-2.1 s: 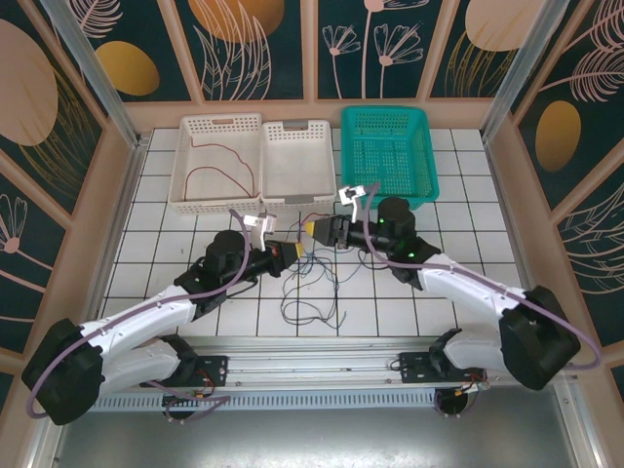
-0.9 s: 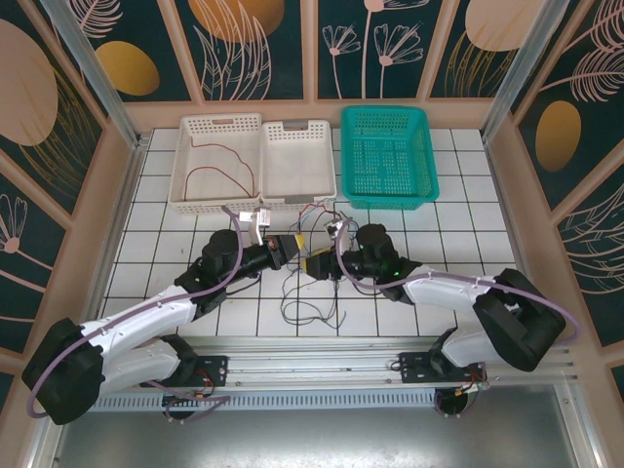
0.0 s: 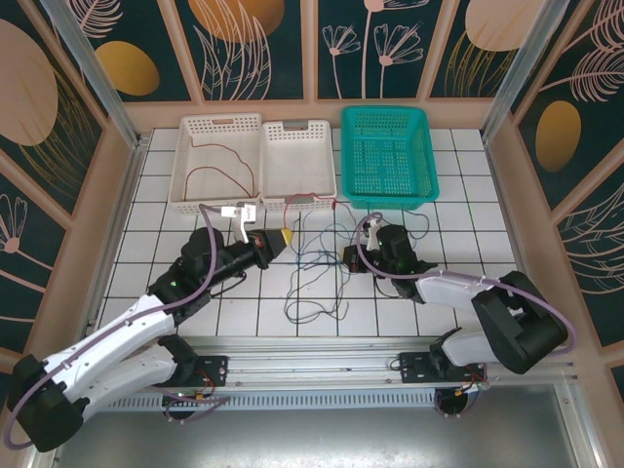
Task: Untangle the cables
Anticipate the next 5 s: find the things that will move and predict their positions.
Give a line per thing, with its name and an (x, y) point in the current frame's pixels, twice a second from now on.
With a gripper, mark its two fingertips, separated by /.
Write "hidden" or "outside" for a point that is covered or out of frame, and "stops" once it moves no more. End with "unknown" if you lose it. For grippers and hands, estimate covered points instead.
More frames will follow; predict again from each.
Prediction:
red cable: (317, 206) (246, 159) (226, 160) (206, 161) (208, 159) (227, 151) (216, 162) stops
blue cable: (341, 252) (349, 254) (349, 254) (349, 254) (349, 255) (349, 257) (351, 259) (351, 259) (353, 263) (356, 268) (357, 270)
green cable: (371, 234) (381, 234) (376, 234) (371, 235) (364, 235) (359, 234) (359, 234) (359, 234) (355, 233) (348, 232) (344, 231)
robot's left gripper: (289, 231)/(289, 231) (239, 190)/(239, 190) (198, 162)/(198, 162) (198, 159)/(198, 159) (215, 174)/(215, 174) (227, 189)/(227, 189) (227, 187)/(232, 184) (221, 187)/(237, 179) (216, 165)/(238, 152) (276, 216)/(294, 215) (301, 247)/(313, 254)
robot's right gripper: (343, 252)/(343, 252) (361, 252)/(362, 252) (358, 249)/(358, 249) (356, 247)/(356, 247) (350, 251)/(350, 251) (343, 249)/(343, 249) (346, 248)/(346, 248) (345, 248)/(345, 248) (343, 241)/(343, 241) (334, 234)/(334, 234) (329, 237)/(329, 237)

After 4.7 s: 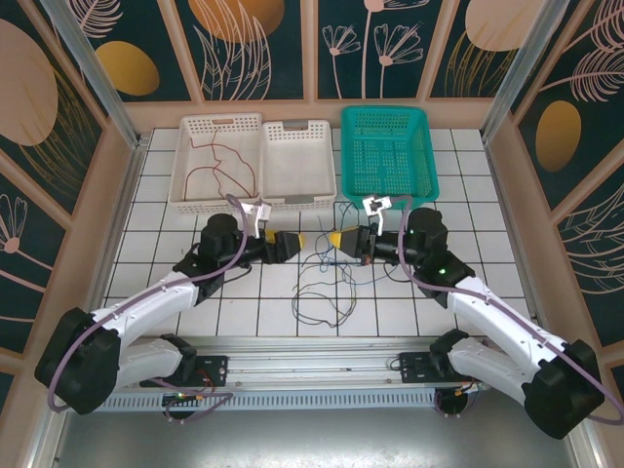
black cable: (333, 252) (332, 249) (331, 247) (331, 247) (331, 224) (322, 224) (319, 225) (316, 226) (315, 227) (316, 231) (306, 214)
blue cable: (330, 245) (328, 244) (327, 244) (327, 244) (323, 242) (323, 249) (323, 250) (324, 252) (328, 254) (340, 257) (345, 253)
blue cable: (357, 270) (357, 270) (357, 270) (357, 270) (357, 270) (355, 272) (355, 273) (355, 274) (361, 276) (375, 278) (380, 279)
green cable: (345, 231) (343, 230) (341, 230) (341, 230) (337, 236) (337, 249) (337, 249) (337, 250) (342, 251) (355, 251) (359, 251)
black cable: (324, 300) (324, 300) (324, 300) (324, 300) (324, 300) (324, 300) (324, 300) (324, 300) (328, 299) (339, 297) (343, 296)
robot's left gripper: (288, 235)/(304, 237) (305, 252)/(316, 261) (308, 256)/(314, 262) (311, 260)/(311, 260) (308, 252)/(308, 252) (306, 249)/(306, 249) (306, 249)/(306, 249) (306, 249)/(306, 249) (302, 250)/(302, 250) (287, 241)/(287, 241) (247, 207)/(247, 207)
robot's right gripper: (331, 236)/(331, 236) (328, 237)/(328, 237) (327, 236)/(327, 236) (326, 235)/(326, 235) (328, 241)/(332, 239) (330, 259)/(336, 256) (321, 254)/(331, 250) (314, 253)/(318, 250) (338, 244)/(338, 244) (378, 250)/(378, 250) (396, 262)/(396, 262)

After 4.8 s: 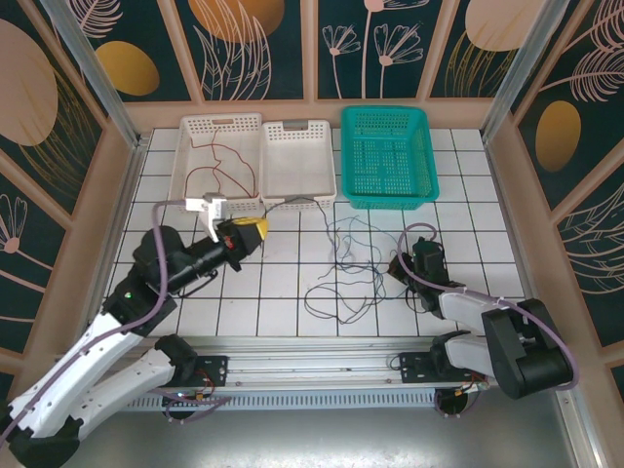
black cable: (311, 223) (297, 199) (299, 174) (273, 141) (299, 149) (298, 152) (305, 157) (306, 160) (306, 163) (308, 164) (311, 162)
robot's left gripper: (266, 222)/(266, 222) (236, 193)/(236, 193) (255, 152)/(255, 152) (279, 112)/(279, 112) (286, 111)/(286, 111) (295, 132)/(295, 132) (301, 161)/(301, 161) (305, 184)/(305, 184) (306, 183)/(306, 183) (305, 178)/(307, 178) (304, 176)/(306, 176)

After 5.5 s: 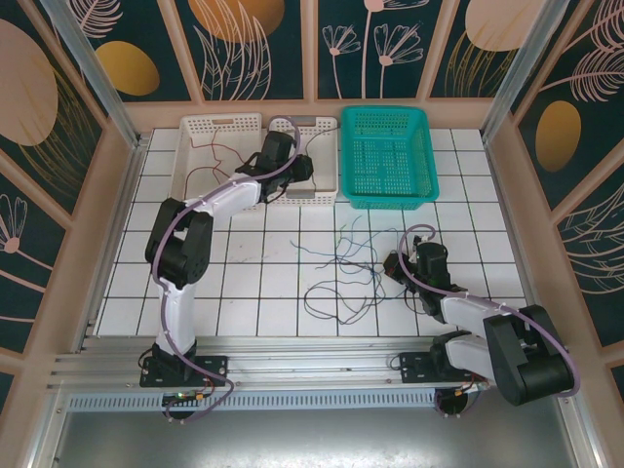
blue cable: (341, 253) (341, 253) (342, 250) (348, 236) (351, 226) (355, 216) (359, 202) (364, 180) (367, 168) (373, 166) (380, 163)
robot's left gripper: (301, 166)/(307, 165) (302, 142)/(319, 138) (298, 170)/(319, 166) (317, 216)/(336, 214) (338, 244)/(353, 245) (350, 256)/(363, 258) (347, 268)/(360, 271) (330, 270)/(342, 274) (322, 278)/(335, 283) (321, 298)/(334, 303) (323, 306)/(336, 311)
robot's right gripper: (387, 259)/(387, 259) (387, 260)/(387, 260) (384, 256)/(384, 256) (378, 230)/(378, 230) (358, 214)/(358, 214) (352, 199)/(352, 199) (365, 168)/(365, 168) (375, 136)/(375, 136) (370, 148)/(370, 148) (378, 143)/(378, 143) (382, 144)/(382, 144)

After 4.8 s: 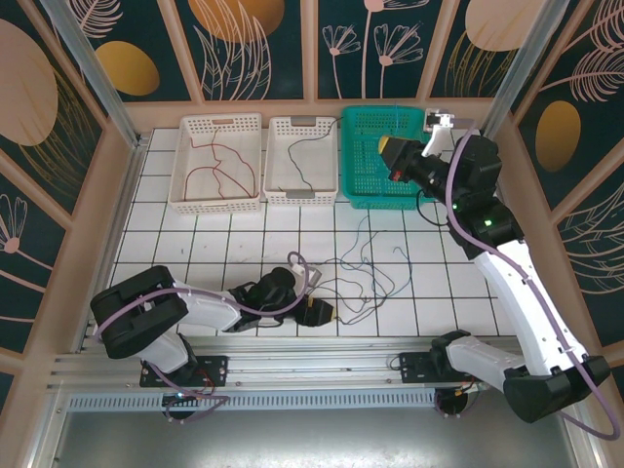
blue cable: (380, 161) (382, 163) (378, 162) (363, 165) (355, 164) (378, 138) (395, 138) (386, 157) (383, 161) stops
robot's left gripper: (321, 307)/(334, 313) (324, 297)/(337, 301) (318, 296)/(320, 297) (309, 287)/(309, 287) (300, 281)/(308, 283) (294, 291)/(307, 294) (298, 294)/(311, 297) (299, 295)/(311, 298) (300, 294)/(312, 297) (306, 284)/(319, 288) (306, 284)/(318, 287)
robot's right gripper: (383, 140)/(383, 140) (392, 142)/(392, 142) (388, 143)/(388, 143) (361, 146)/(361, 146) (358, 144)/(358, 144) (377, 121)/(377, 121) (397, 116)/(397, 116) (393, 138)/(402, 143) (366, 185)/(379, 188) (364, 264)/(377, 266) (361, 263)/(369, 265)

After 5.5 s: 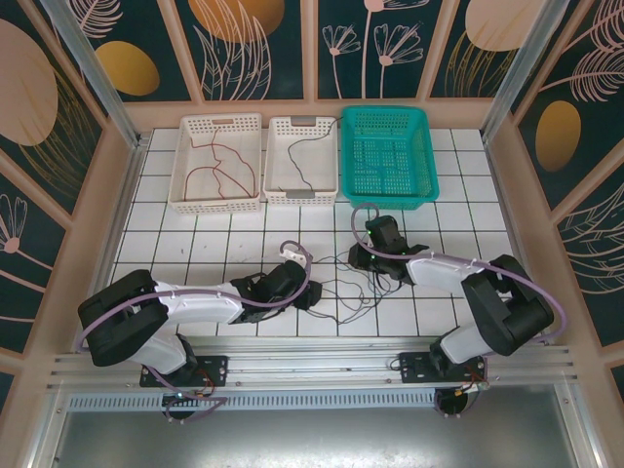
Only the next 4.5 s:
blue cable: (386, 278) (386, 278) (383, 278) (374, 277) (365, 275) (355, 250) (340, 224) (339, 223) (340, 223) (344, 221)
green cable: (363, 254) (363, 254) (362, 257) (359, 261) (354, 261) (354, 236) (348, 208) stops
robot's left gripper: (305, 285)/(318, 288) (305, 286)/(318, 289) (305, 286)/(318, 290) (307, 284)/(319, 288) (306, 282)/(318, 286) (306, 283)/(319, 286) (320, 281)/(334, 286) (336, 279)/(348, 287) (345, 275)/(345, 275) (329, 273)/(344, 282)
robot's right gripper: (353, 256)/(358, 257) (355, 263)/(364, 264) (367, 270)/(379, 270) (364, 279)/(371, 279) (359, 270)/(359, 270) (353, 234)/(353, 234) (349, 199)/(349, 199) (346, 203)/(346, 203) (347, 204)/(347, 204) (351, 202)/(351, 202)

